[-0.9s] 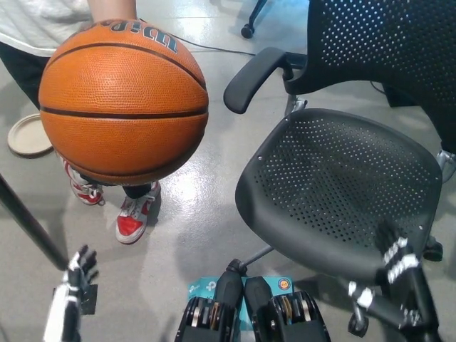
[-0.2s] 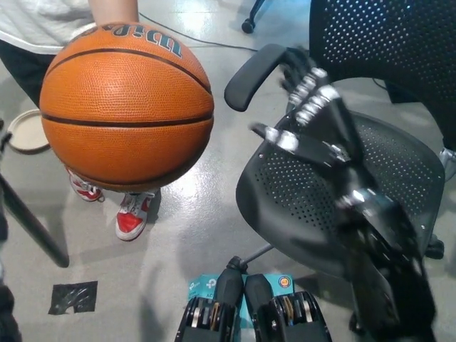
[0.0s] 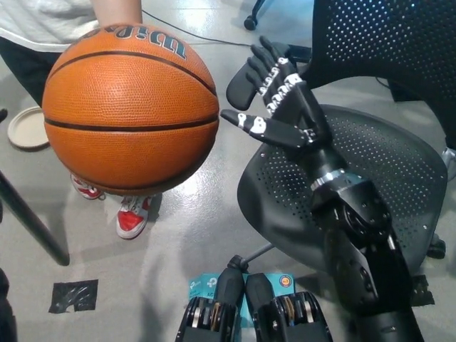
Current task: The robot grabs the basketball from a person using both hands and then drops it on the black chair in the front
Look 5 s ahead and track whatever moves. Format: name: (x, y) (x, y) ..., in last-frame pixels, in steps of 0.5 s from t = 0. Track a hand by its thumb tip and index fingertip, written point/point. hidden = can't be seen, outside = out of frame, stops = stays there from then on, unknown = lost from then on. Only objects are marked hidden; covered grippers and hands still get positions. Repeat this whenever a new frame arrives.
orange basketball: (130, 110) (114, 115) (123, 108) (122, 135) (138, 143) (162, 133) (198, 85) (273, 27) (325, 56) (336, 87) (343, 142)
left robot hand: (0, 118)/(5, 111) (0, 96)/(0, 73) (0, 82)/(7, 64) (6, 114)/(19, 81) (70, 122)/(53, 88) (103, 105)/(81, 88) (130, 53)/(109, 43) (197, 0)/(173, 1) (277, 0)/(254, 8) (296, 30)/(278, 42) (292, 48)/(278, 59)
right robot hand: (222, 113)/(262, 38) (199, 105)/(237, 36) (203, 73)/(222, 34) (197, 114)/(196, 84) (209, 125)/(211, 94) (227, 112)/(236, 87) (265, 67)/(294, 43) (349, 3)/(377, 3) (391, 19)/(411, 19) (397, 47)/(416, 56) (419, 54)/(440, 59)
person's hand: (78, 103)/(106, 143) (66, 108)/(93, 148) (74, 103)/(101, 143) (80, 130)/(108, 167) (94, 139)/(125, 175) (120, 130)/(148, 170) (145, 98)/(162, 140) (160, 87)/(138, 126) (48, 64)/(62, 97) (41, 63)/(56, 92) (46, 65)/(57, 92)

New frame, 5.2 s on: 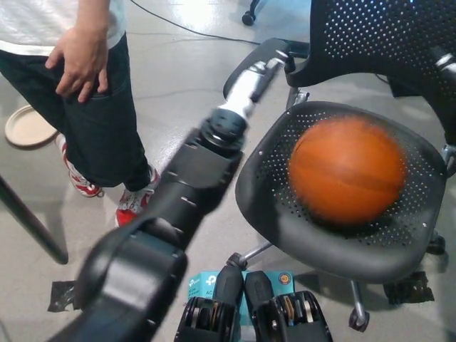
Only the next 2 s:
orange basketball: (347, 171) (382, 135) (351, 118) (363, 128) (381, 136)
left robot hand: (286, 50)/(274, 60) (239, 19)/(230, 34) (224, 63)/(221, 70) (164, 179)/(163, 174) (111, 251)/(115, 238)
right robot hand: (433, 51)/(455, 50) outside (421, 71)/(455, 46) (358, 207)/(410, 158) (331, 284)/(374, 235)
person's hand: (47, 66)/(57, 92) (48, 66)/(59, 91) (53, 63)/(61, 89) (57, 67)/(66, 92) (58, 71)/(66, 96)

